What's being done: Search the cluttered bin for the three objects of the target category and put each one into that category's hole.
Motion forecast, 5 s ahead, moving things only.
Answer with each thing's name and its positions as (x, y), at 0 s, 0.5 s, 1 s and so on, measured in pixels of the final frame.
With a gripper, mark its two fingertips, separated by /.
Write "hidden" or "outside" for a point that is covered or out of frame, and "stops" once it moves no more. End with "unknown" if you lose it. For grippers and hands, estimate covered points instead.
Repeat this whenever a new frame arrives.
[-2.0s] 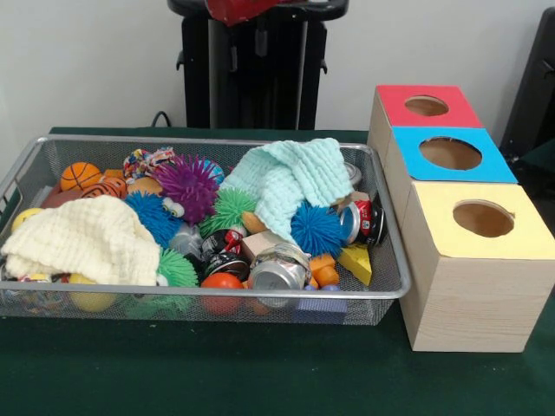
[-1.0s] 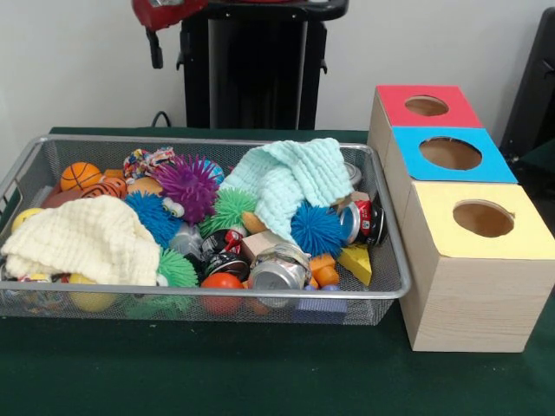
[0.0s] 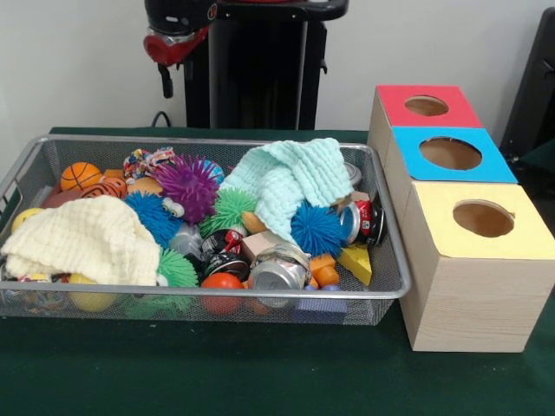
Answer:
gripper: (171, 88)/(184, 75) (164, 90)/(176, 75) (162, 98)/(172, 83) (150, 119)/(159, 105) (139, 134)/(147, 120) (133, 143)/(142, 130) (124, 151)/(134, 138) (119, 151)/(128, 139) (143, 116)/(155, 103) (147, 89)/(158, 75) (142, 84)/(152, 71)

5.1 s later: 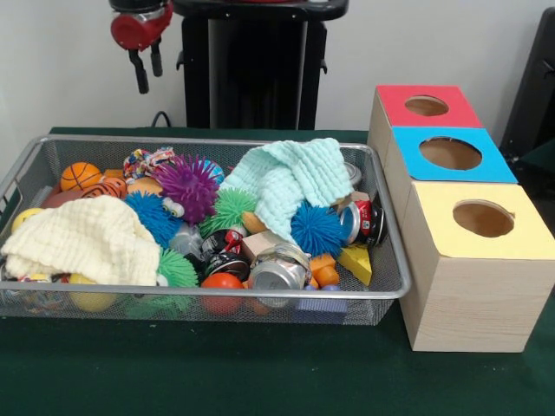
gripper: (147, 85)/(155, 73) (161, 95)/(167, 82) (144, 112)/(151, 99) (127, 127)/(135, 114) (99, 141)/(109, 128) (89, 146)/(99, 133) (87, 145)/(97, 132) (93, 147)/(103, 134) (102, 148)/(111, 135) (167, 155)/(171, 141) (201, 160)/(203, 145)

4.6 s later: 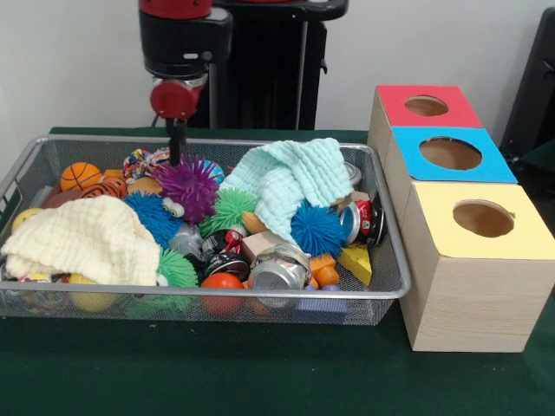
striped tiger plush: (104, 191) (104, 191) (104, 191) (104, 191) (104, 191) (104, 191) (104, 191) (104, 191) (97, 192) (85, 191) (82, 191)
gripper: (178, 156)/(180, 142) (196, 161)/(199, 147) (160, 158)/(167, 144) (148, 155)/(156, 141) (148, 157)/(156, 143) (148, 157)/(156, 143) (147, 157)/(155, 144) (139, 169)/(148, 154) (105, 181)/(117, 165) (85, 193)/(98, 177) (82, 194)/(96, 178)

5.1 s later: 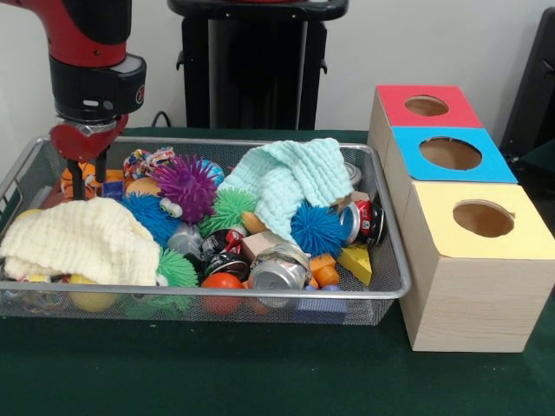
mint green cloth: (288, 182) (288, 182) (288, 182) (288, 182) (288, 182) (288, 182) (288, 182) (289, 182) (291, 184) (300, 185) (305, 187)
blue spiky ball: (317, 230) (317, 230) (317, 230) (317, 230) (317, 230) (317, 230) (317, 230) (318, 230) (321, 231) (324, 237) (325, 240)
striped tiger plush: (82, 191) (83, 191) (92, 193) (96, 192) stops
gripper: (82, 194)/(96, 178) (83, 194)/(97, 179) (116, 201)/(129, 184) (190, 214)/(200, 197) (280, 226)/(290, 208) (324, 229)/(332, 211) (309, 215)/(315, 198) (265, 201)/(274, 184) (287, 216)/(296, 200) (313, 227)/(323, 211) (319, 238)/(330, 222)

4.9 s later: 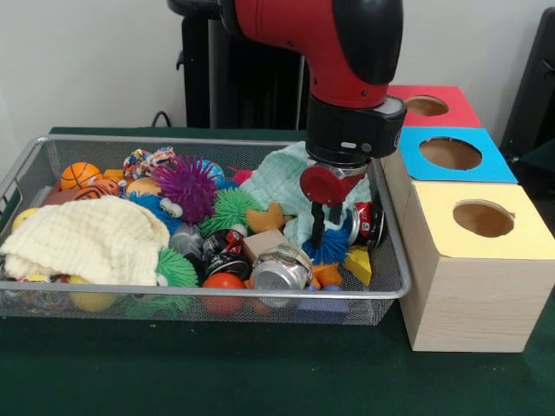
mint green cloth: (305, 187) (305, 189) (306, 190) (300, 180) (201, 161) (110, 135) (94, 136) (95, 138) stops
blue spiky ball: (325, 240) (324, 242) (325, 243) (285, 228) (168, 173) (75, 145) (71, 158) (81, 167) (79, 167) (80, 168) (84, 170)
purple spiky ball: (185, 189) (185, 189) (185, 189) (182, 189) (152, 180) (124, 167) (125, 165) (134, 166) (134, 166) (135, 166) (138, 167)
striped tiger plush: (96, 192) (96, 192) (96, 192) (96, 192) (87, 191) (80, 189) (87, 186) (98, 185) (98, 185) (100, 185) (106, 186)
brown teddy bear: (269, 219) (269, 219) (269, 219) (247, 220) (205, 218) (180, 219) (182, 219) stops
green spiky ball: (231, 212) (231, 212) (231, 212) (223, 211) (212, 215) (220, 214) stops
wooden cube: (265, 250) (265, 250) (265, 250) (250, 255) stops
gripper: (318, 239)/(330, 223) (311, 245)/(318, 237) (320, 242)/(320, 241) (260, 206)/(261, 206) (97, 146)/(97, 146) (34, 140)/(34, 140) (56, 157)/(56, 157) (74, 162)/(75, 158) (74, 168)/(78, 153) (78, 169)/(81, 153) (96, 172)/(97, 156)

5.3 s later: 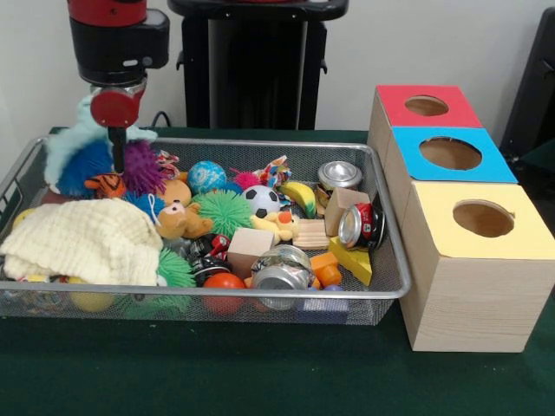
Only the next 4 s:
mint green cloth: (95, 139) (75, 142) stops
blue spiky ball: (84, 169) (55, 161) stops
purple spiky ball: (139, 168) (120, 165) stops
striped tiger plush: (106, 186) (89, 185) stops
gripper: (118, 163)/(118, 146) (164, 117)/(163, 98) (163, 112)/(162, 94) (153, 162)/(154, 146) (149, 171)/(150, 153) (68, 182)/(76, 164) outside outside (11, 194)/(20, 173)

